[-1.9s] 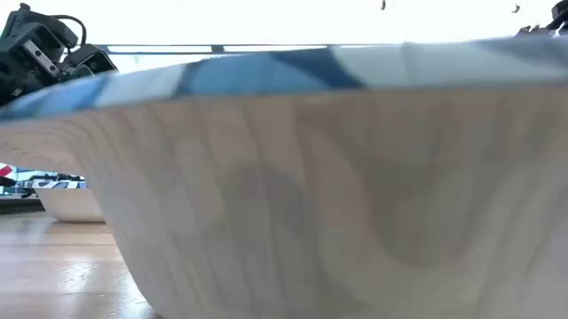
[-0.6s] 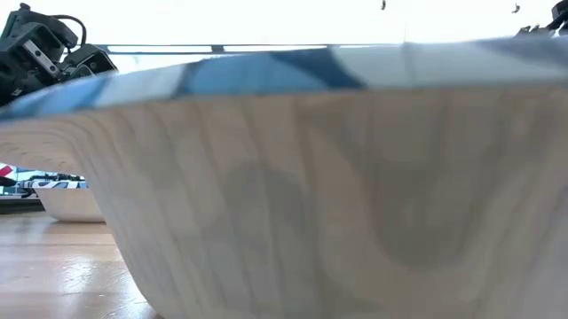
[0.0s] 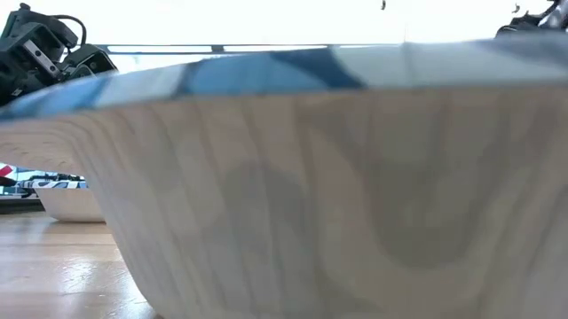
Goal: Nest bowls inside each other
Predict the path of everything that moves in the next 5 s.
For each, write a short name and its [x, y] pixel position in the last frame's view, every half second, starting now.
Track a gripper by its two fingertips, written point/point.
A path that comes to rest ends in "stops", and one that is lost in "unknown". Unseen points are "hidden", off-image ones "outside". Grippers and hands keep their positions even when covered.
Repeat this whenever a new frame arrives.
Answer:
right gripper: [475, 84]/[488, 84] [479, 58]/[501, 62] outside outside outside outside outside [404, 124]/[439, 124] [404, 153]/[439, 153] [407, 170]/[432, 170] [412, 169]/[423, 169]

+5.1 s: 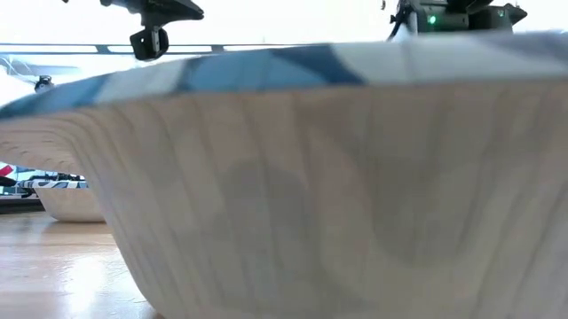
right gripper: [413, 168]/[422, 168] [399, 102]/[408, 102] [358, 64]/[367, 68] [330, 92]/[338, 93] [320, 133]/[329, 133] [319, 163]/[328, 163] [317, 168]/[332, 168] [314, 168]/[336, 168] [311, 168]/[341, 168] [351, 146]/[382, 146] [415, 130]/[447, 130]

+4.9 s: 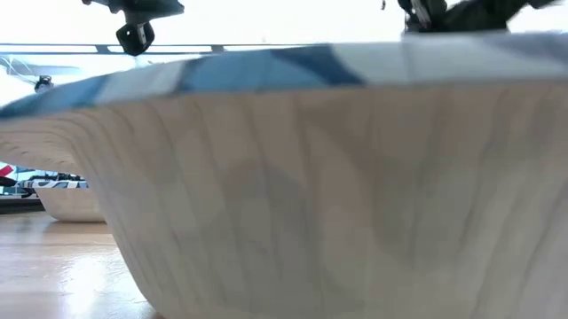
right gripper: [390, 124]/[422, 124] [488, 146]/[524, 146] outside outside outside outside [491, 172]/[505, 172] [461, 158]/[475, 158] [461, 153]/[475, 153] [438, 154]/[451, 154] [427, 155]/[440, 155]

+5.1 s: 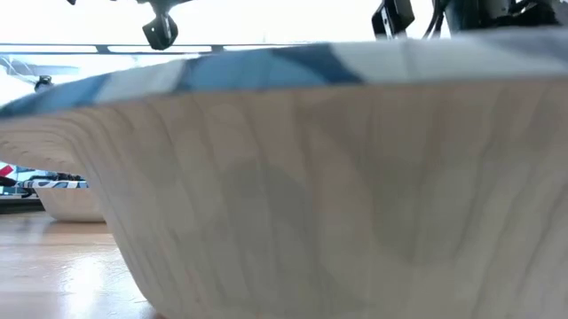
wooden bowl with patterned rim: [87, 200] [87, 200] [87, 200] [87, 200] [87, 200] [87, 200] [87, 200] [91, 200] [97, 200] [118, 201] [136, 201]
left gripper: outside outside outside outside outside outside [102, 137]/[138, 133] [108, 151]/[141, 147] [118, 173]/[147, 172] [135, 185]/[160, 185] [151, 186]/[171, 186]
right gripper: [426, 155]/[439, 155] [426, 159]/[439, 159] [424, 158]/[443, 158] [419, 151]/[446, 151] [411, 141]/[441, 141] [403, 116]/[434, 116] [383, 99]/[414, 99] [372, 97]/[403, 97] stops

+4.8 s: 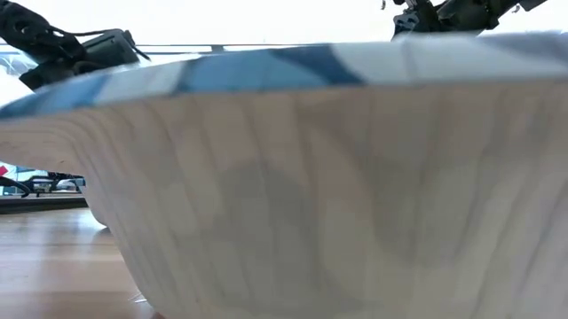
left gripper: [149, 184]/[170, 184] [154, 189]/[173, 189] [159, 191]/[170, 191] [185, 152]/[193, 152] [238, 140]/[247, 140] [297, 137]/[306, 137] [294, 142]/[310, 142] [290, 148]/[313, 148] [265, 139]/[293, 139] [200, 115]/[231, 115] [136, 126]/[167, 126]
right gripper: [368, 97]/[399, 97] [368, 97]/[399, 97] [368, 97]/[399, 97] [368, 97]/[399, 97] [382, 82]/[421, 86] [399, 62]/[448, 71] [403, 62]/[452, 71] [406, 62]/[455, 71] [436, 80]/[484, 86] [497, 126]/[541, 126] [519, 166]/[556, 166]

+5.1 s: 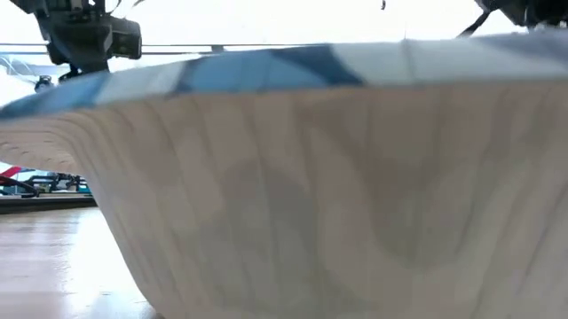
light wooden bowl: hidden hidden hidden [490, 17] [355, 9] hidden hidden hidden hidden hidden hidden
left gripper: [124, 128]/[155, 128] [111, 133]/[142, 133] [109, 134]/[140, 134] [113, 133]/[144, 133] [124, 132]/[155, 132] [131, 134]/[162, 134] [132, 133]/[163, 133] [135, 131]/[166, 131] [133, 131]/[164, 131] [121, 130]/[152, 130] [104, 135]/[135, 135]
right gripper: [524, 173]/[559, 173] [541, 182]/[555, 182] [532, 128]/[543, 128] [473, 31]/[484, 36] [372, 31]/[383, 36] [353, 110]/[364, 110] [365, 146]/[376, 146] [367, 166]/[383, 166] [360, 165]/[392, 165] [364, 129]/[399, 129] [364, 110]/[399, 110]

